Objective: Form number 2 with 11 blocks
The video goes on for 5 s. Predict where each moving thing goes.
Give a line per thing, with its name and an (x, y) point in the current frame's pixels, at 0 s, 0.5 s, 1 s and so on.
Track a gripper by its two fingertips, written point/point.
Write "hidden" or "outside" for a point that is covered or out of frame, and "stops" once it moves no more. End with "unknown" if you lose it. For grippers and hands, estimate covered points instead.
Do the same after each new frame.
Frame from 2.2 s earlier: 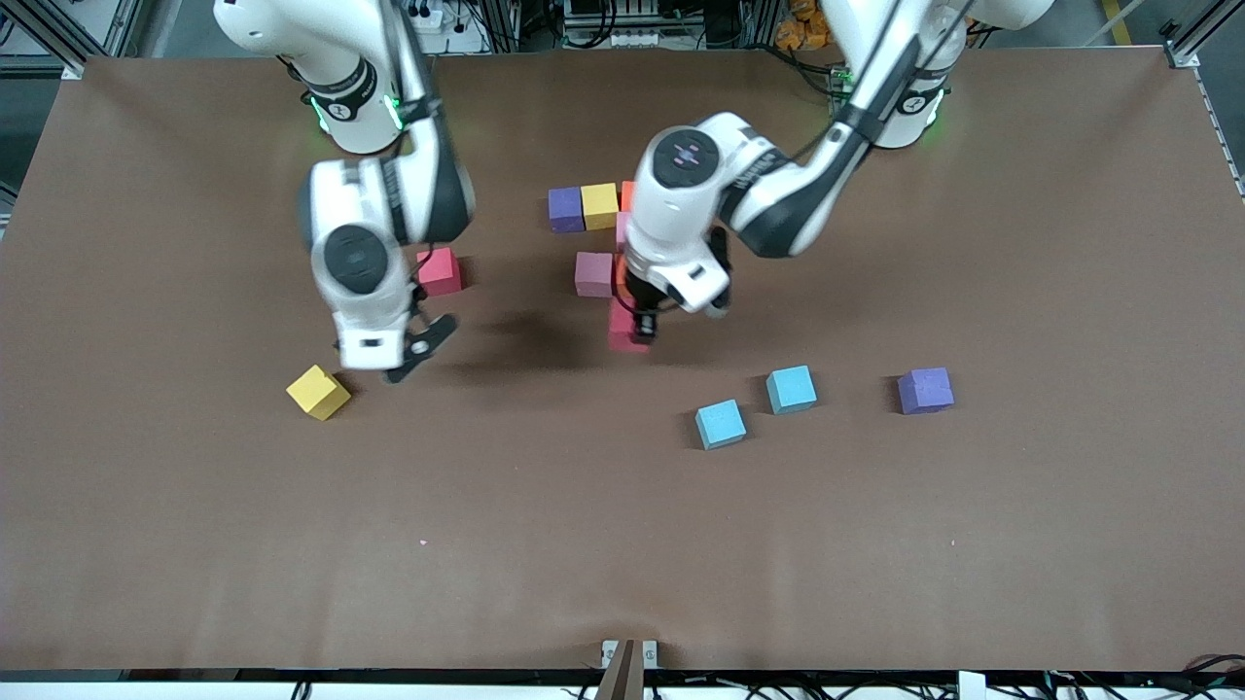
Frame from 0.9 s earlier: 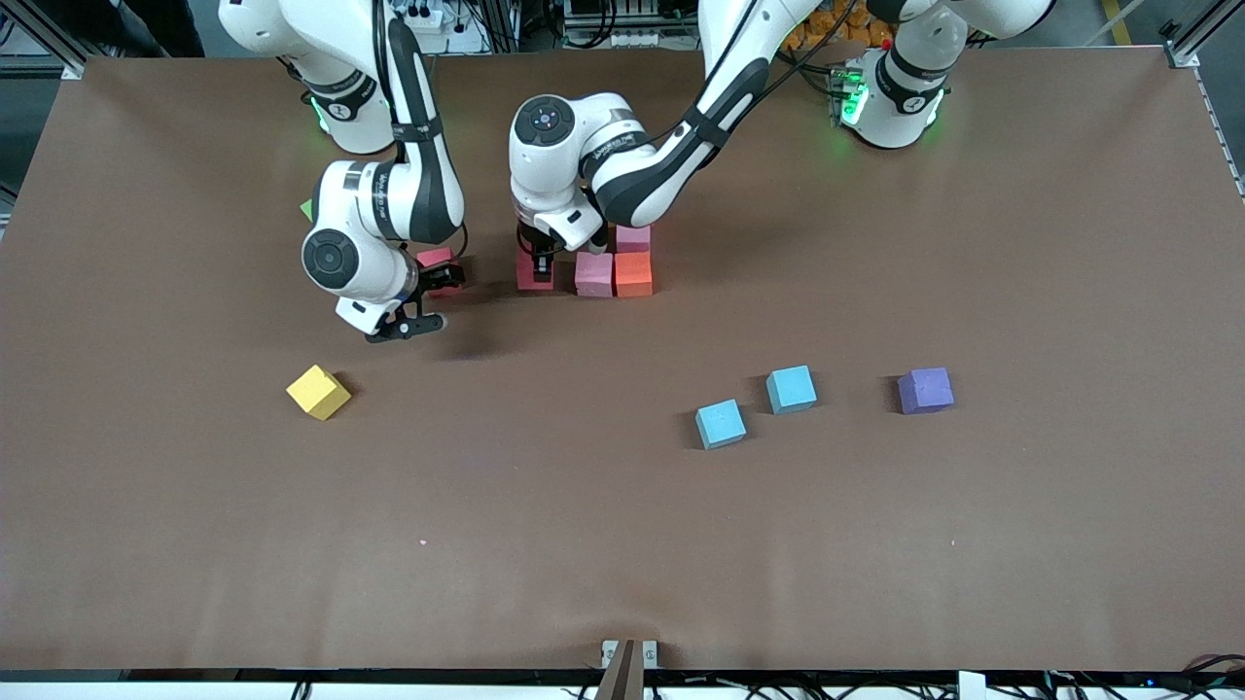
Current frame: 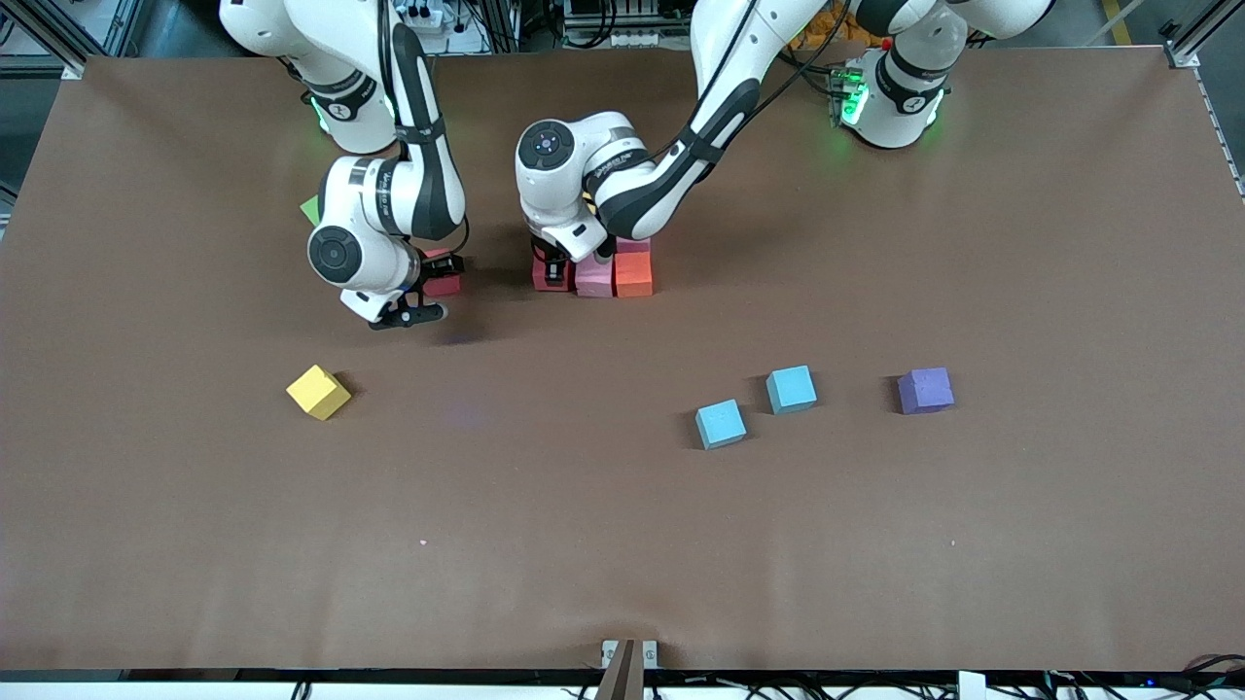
red block: (440, 274) (433, 284) (419, 316) (421, 324) (457, 325) (479, 328) (525, 328) (550, 324) (555, 320) (561, 316) (566, 313)
robot's left gripper: (556, 280)/(557, 253) (565, 280)/(566, 253) (568, 286)/(569, 258) (564, 295)/(565, 251) (538, 285)/(542, 237) (596, 353)/(610, 303) (659, 408)/(693, 366) (692, 426)/(739, 399) (703, 433)/(752, 412) (701, 437)/(748, 416) (699, 439)/(740, 422)
robot's right gripper: (413, 276)/(455, 268) (416, 283)/(446, 279) (404, 316)/(435, 311) (403, 325)/(434, 320) (442, 324)/(474, 321) (458, 328)/(490, 328) (509, 324)/(541, 328) (537, 322)/(568, 325) (546, 316)/(577, 318) stops

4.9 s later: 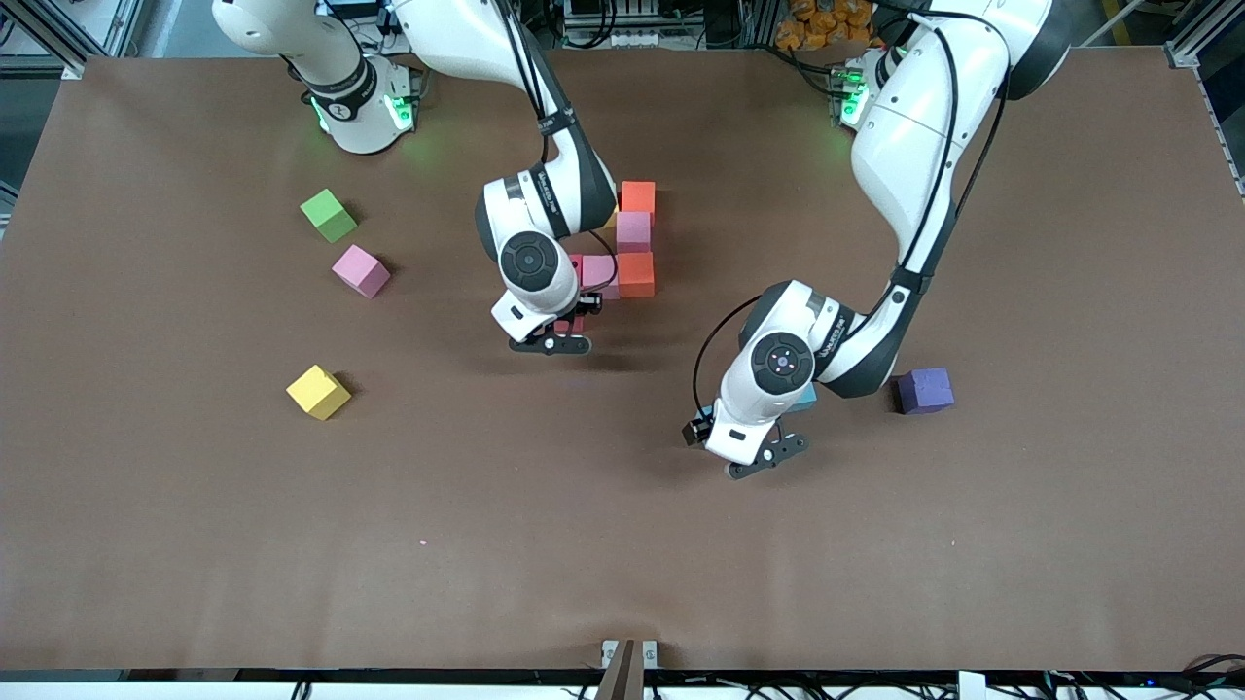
light blue block: (720, 424) (714, 425) (693, 421) (673, 414) (633, 395) hidden hidden hidden hidden hidden hidden
yellow block: (319, 393) (319, 393) (319, 393) (319, 393) (319, 393) (319, 393) (319, 393) (319, 393) (321, 396) (331, 404) (345, 412)
robot's left gripper: (698, 439)/(742, 420) (696, 440)/(726, 428) (676, 434)/(707, 422) (659, 427)/(690, 415) (618, 403)/(650, 394) (566, 367)/(601, 361) (549, 362)/(583, 358) (539, 355)/(573, 352) (539, 352)/(572, 349) (548, 350)/(581, 346) (548, 348)/(581, 344)
robot's right gripper: (550, 309)/(581, 311) (547, 310)/(579, 311) (534, 311)/(583, 312) (494, 313)/(547, 317) (356, 367)/(407, 379) (285, 383)/(327, 411) (286, 381)/(321, 413) (298, 376)/(332, 407) (315, 378)/(341, 403) (326, 387)/(347, 406) (342, 396)/(361, 416)

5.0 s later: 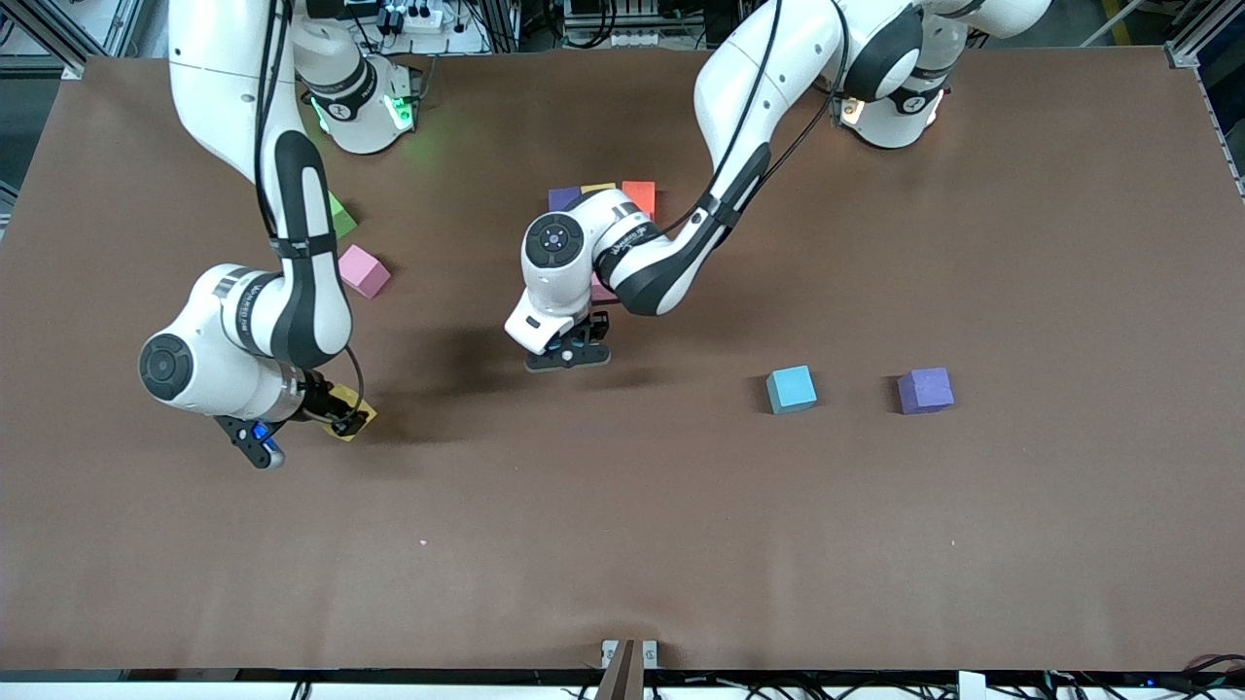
yellow block: (346, 412) (350, 422) (358, 417) (362, 410) (411, 397) (484, 377) (550, 360) (585, 350) (597, 343) stops
robot's left gripper: (548, 348)/(581, 344) (547, 345)/(580, 341) (546, 345)/(580, 341) (522, 344)/(575, 339) (602, 367)/(662, 350) (716, 376)/(776, 355) (786, 371)/(839, 353) (774, 377)/(824, 361) (770, 389)/(819, 372) stops
robot's right gripper: (343, 396)/(362, 417) (347, 406)/(366, 427) (367, 403)/(384, 425) (357, 392)/(375, 414) (400, 385)/(416, 410) (478, 361)/(493, 388) (551, 343)/(563, 370) (587, 334)/(598, 361) (614, 318)/(623, 345) (608, 322)/(616, 349) (600, 326)/(606, 353)

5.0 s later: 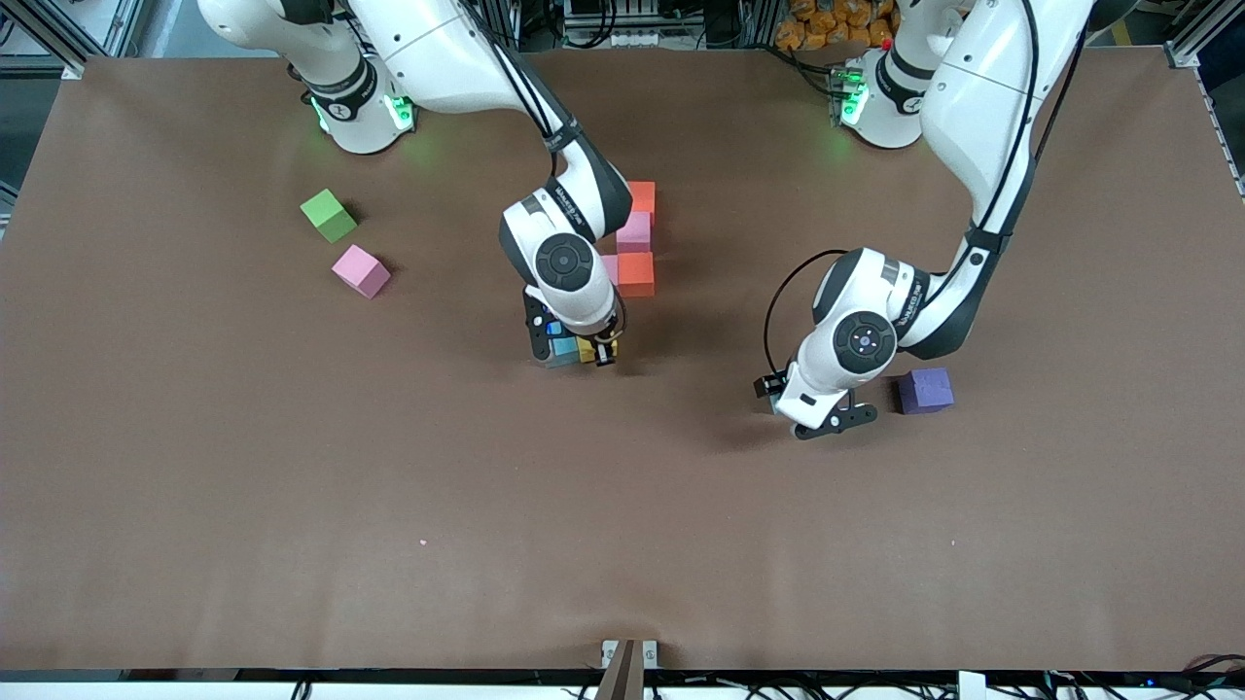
light blue block: (790, 389) (785, 391) (760, 383) (732, 372) (697, 360) (669, 354) (652, 349) (643, 347) stops
robot's left gripper: (769, 391)/(814, 379) (773, 390)/(803, 382) (746, 384)/(773, 370) (717, 375)/(736, 352) (689, 370)/(697, 341) (654, 366)/(655, 336) (642, 365)/(638, 336) (639, 364)/(637, 336) (627, 362)/(625, 333) (627, 367)/(627, 333) (602, 366)/(608, 317)
robot's right gripper: (600, 326)/(606, 353) (602, 330)/(606, 357) (600, 321)/(606, 365) (604, 314)/(611, 363) (541, 318)/(557, 370) (371, 354)/(404, 401) (187, 345)/(237, 371) (65, 287)/(138, 291) (14, 272)/(103, 271) (7, 257)/(88, 254) (16, 261)/(97, 258)

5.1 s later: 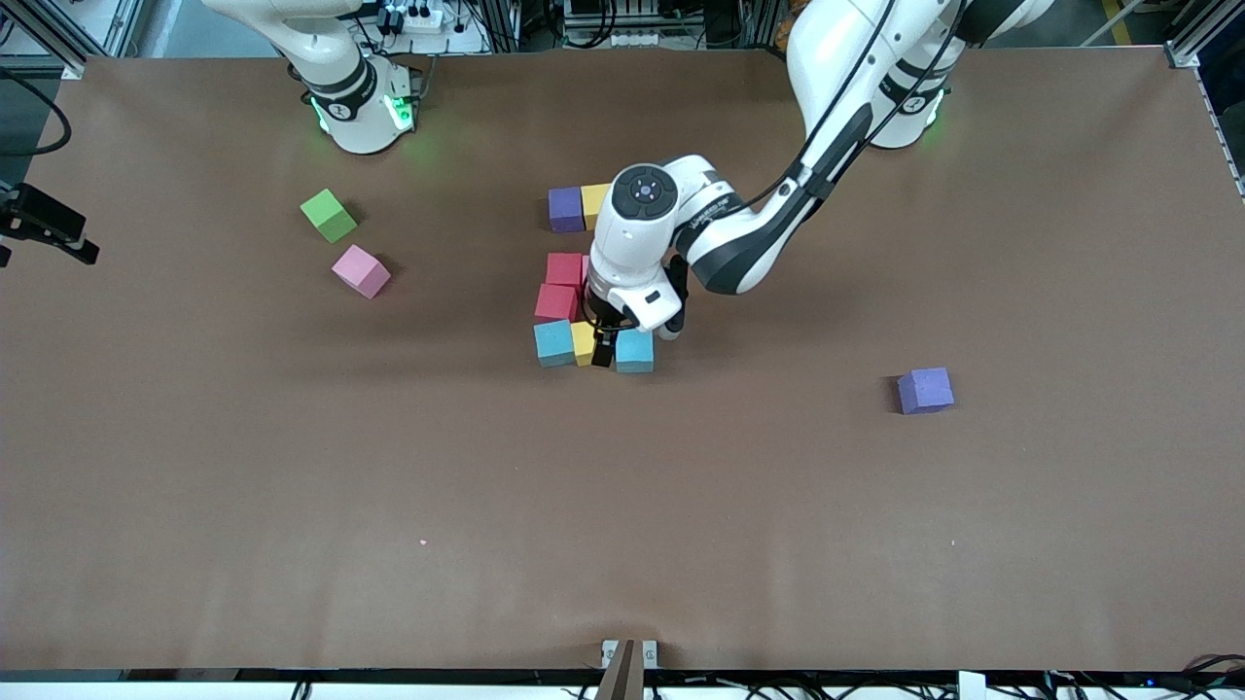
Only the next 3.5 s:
robot's left gripper: (598, 361)/(604, 312) (594, 357)/(616, 311) (649, 338)/(703, 309) (813, 292)/(888, 288) (938, 263)/(1021, 261) (1042, 231)/(1129, 226) (1087, 214)/(1176, 211) (1076, 210)/(1166, 212)

